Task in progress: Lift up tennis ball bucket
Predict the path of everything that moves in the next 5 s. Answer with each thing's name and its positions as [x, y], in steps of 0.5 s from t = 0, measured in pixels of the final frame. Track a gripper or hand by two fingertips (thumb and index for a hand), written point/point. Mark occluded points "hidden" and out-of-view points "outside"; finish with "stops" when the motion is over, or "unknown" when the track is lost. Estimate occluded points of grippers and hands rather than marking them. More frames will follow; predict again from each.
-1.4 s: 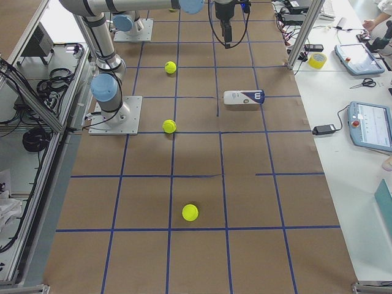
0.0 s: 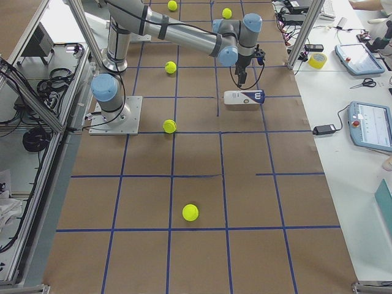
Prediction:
white and blue tennis ball can: [244, 97] [244, 97] [244, 97] [244, 97] [244, 97] [244, 97] [245, 96] [245, 90] [242, 78] [239, 65] [236, 58]
human hand on the left: outside outside outside outside outside [360, 20]/[357, 18] [360, 19]/[357, 17] [361, 21]/[358, 19] [363, 25]/[360, 25] [366, 30]/[363, 31] [367, 32]/[364, 33]
robot's right gripper: [236, 75]/[238, 86] [242, 86]/[244, 98] [242, 89]/[244, 100] [242, 93]/[244, 104] [242, 93]/[243, 105] [242, 95]/[243, 104] [243, 94]/[244, 104] [245, 89]/[247, 99] [242, 74]/[248, 82] [236, 60]/[246, 65] [229, 54]/[241, 55]

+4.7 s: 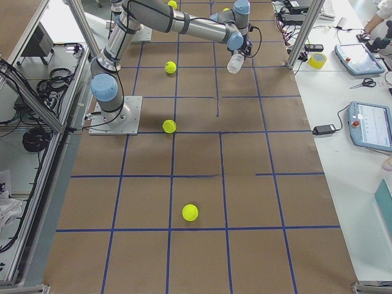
white and blue tennis ball can: [238, 59] [234, 57] [231, 54] [228, 51] stops
robot's left gripper: outside outside outside outside outside outside outside [217, 10]/[217, 12] [222, 23]/[223, 24] [226, 32]/[227, 32] [226, 38]/[227, 38]
robot's right gripper: [234, 57]/[245, 60] [226, 52]/[237, 52] [223, 52]/[234, 51] [223, 54]/[234, 53] [222, 53]/[235, 51] [229, 51]/[243, 50] [237, 54]/[254, 57] [229, 52]/[243, 62] [224, 49]/[227, 62] [217, 41]/[215, 53] [211, 40]/[209, 52]

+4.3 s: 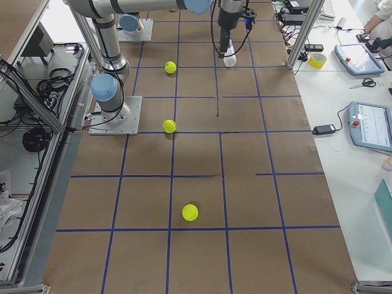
white and blue tennis ball can: [228, 51] [228, 51] [228, 51] [230, 48] [234, 41] [236, 35] [236, 34] [236, 32] [235, 33] stops
robot's left gripper: [224, 29]/[225, 30] [227, 36]/[227, 36] [227, 41]/[227, 41] [227, 43]/[228, 43] [233, 37]/[233, 37] [240, 24]/[240, 24] [240, 22]/[240, 22] [237, 27]/[237, 27] [235, 30]/[235, 30] [235, 28]/[235, 31] [236, 15]/[234, 23]
robot's right gripper: [221, 44]/[220, 57] [211, 39]/[208, 52] [214, 40]/[211, 52] stops

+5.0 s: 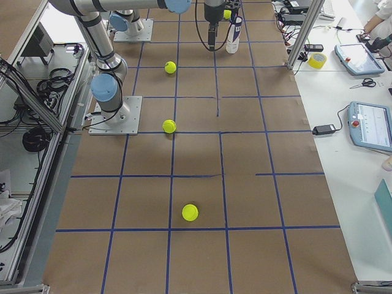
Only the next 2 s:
robot's left gripper: [236, 16]/[234, 24] outside/[229, 2] outside outside outside

